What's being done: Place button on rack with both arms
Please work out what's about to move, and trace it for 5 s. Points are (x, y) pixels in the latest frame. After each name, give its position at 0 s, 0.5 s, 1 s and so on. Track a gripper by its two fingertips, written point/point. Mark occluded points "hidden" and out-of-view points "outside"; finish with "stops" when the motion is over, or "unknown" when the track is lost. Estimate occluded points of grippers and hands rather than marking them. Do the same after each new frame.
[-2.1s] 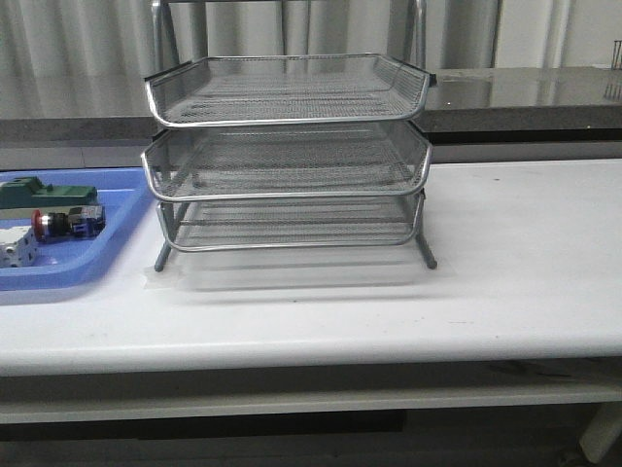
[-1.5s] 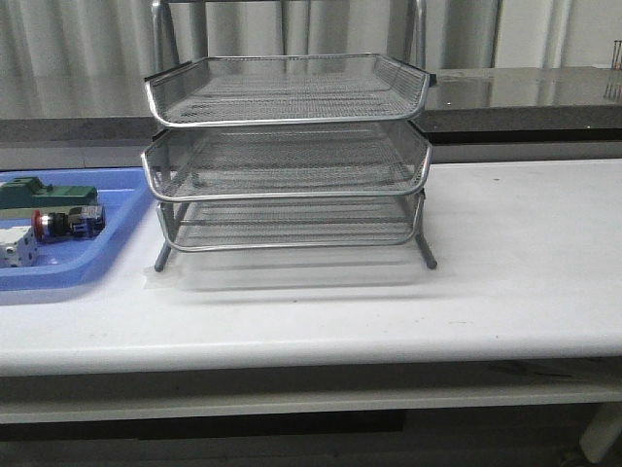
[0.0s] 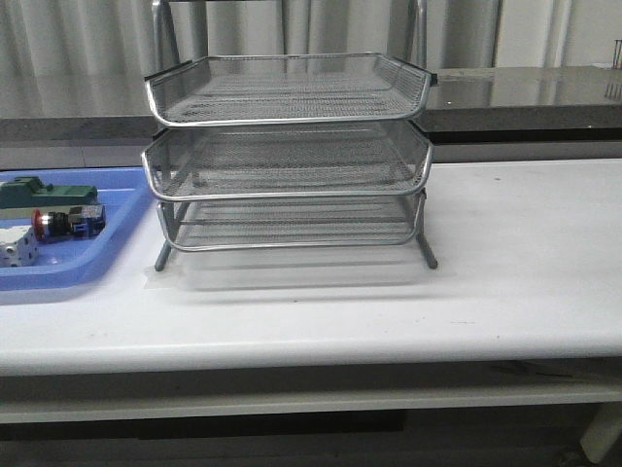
robot's right gripper: outside outside (533, 138)/(568, 173) (447, 171)/(470, 204) (402, 171)/(421, 203) (388, 168)/(405, 198) (390, 171)/(401, 192) (390, 172)/(401, 192) (393, 177)/(399, 188) (395, 190)/(400, 201) (396, 209)/(401, 220)

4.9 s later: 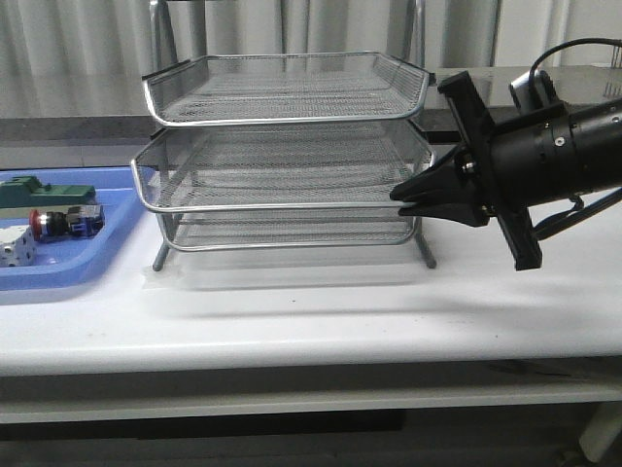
silver mesh tray: (285, 167) (283, 174) (282, 181) (281, 188) stops
robot's right gripper: (396, 206)/(401, 217) (401, 228)/(406, 239) (404, 248)/(410, 260) (409, 265)/(415, 278) (415, 257)/(423, 273) (412, 252)/(438, 296) (419, 236)/(448, 277) (447, 212)/(482, 249) (581, 159)/outside outside outside

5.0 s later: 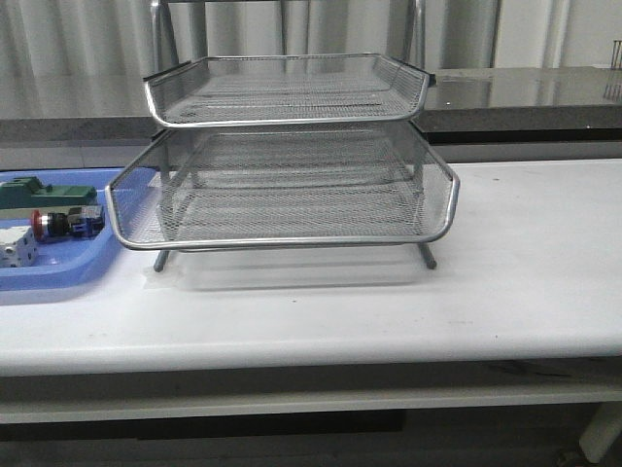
robot's left gripper: outside outside outside outside outside outside outside outside outside/(14, 109) (36, 149)/(59, 170) (61, 189)/(81, 209)

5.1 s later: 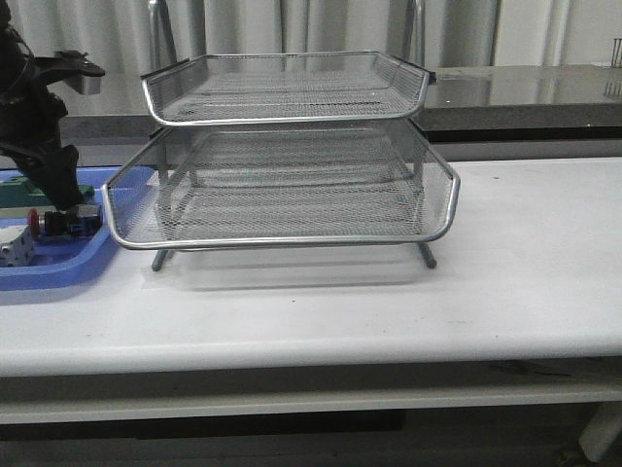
red-capped push button: (68, 223) (68, 223) (67, 222) (64, 218) (56, 138) hidden hidden hidden (263, 107) (273, 150) (277, 168)
robot's left gripper: (61, 197)/(80, 217) (68, 225)/(86, 247) (72, 236)/(90, 257) (71, 234)/(81, 247) (59, 152)/(71, 163) (31, 24)/(48, 35) outside (207, 11)/(221, 18) (289, 171)/(303, 184) (292, 168)/(305, 183) (295, 182)/(310, 200)

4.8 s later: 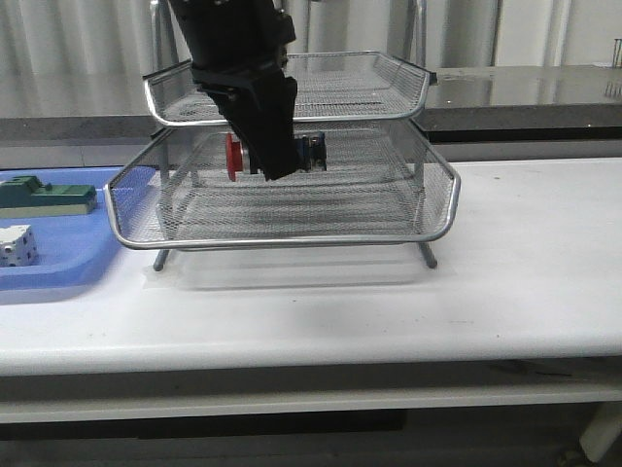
red-capped push button: (277, 155) (277, 188) stops
robot's left gripper: (295, 172)/(309, 188) (293, 180)/(313, 203) (290, 162)/(313, 183) (213, 37)/(247, 45) outside outside outside outside outside stops

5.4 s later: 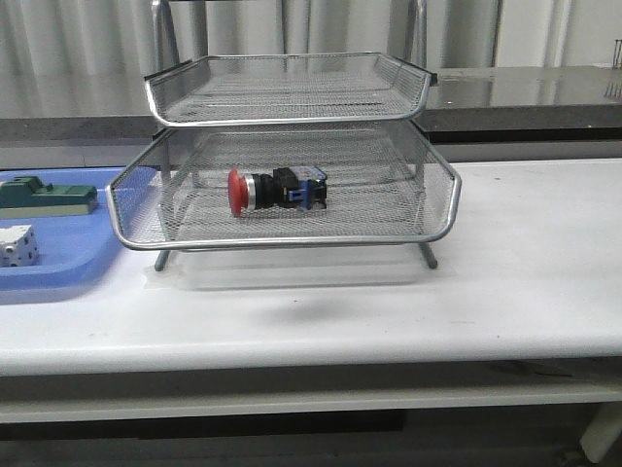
red-capped push button: (278, 191) (278, 191) (278, 191) (278, 185) (282, 164) (283, 155) stops
silver mesh tray: (283, 187) (283, 187) (283, 187) (284, 182) (286, 165) (288, 157) stops
robot's right gripper: outside (511, 207)/(511, 207) (366, 275)/(366, 275) (326, 276)/(326, 276) (294, 242)/(294, 242) (286, 215)/(286, 215) (275, 216)/(275, 216) (361, 157)/(361, 157) (596, 29)/(596, 29) outside outside

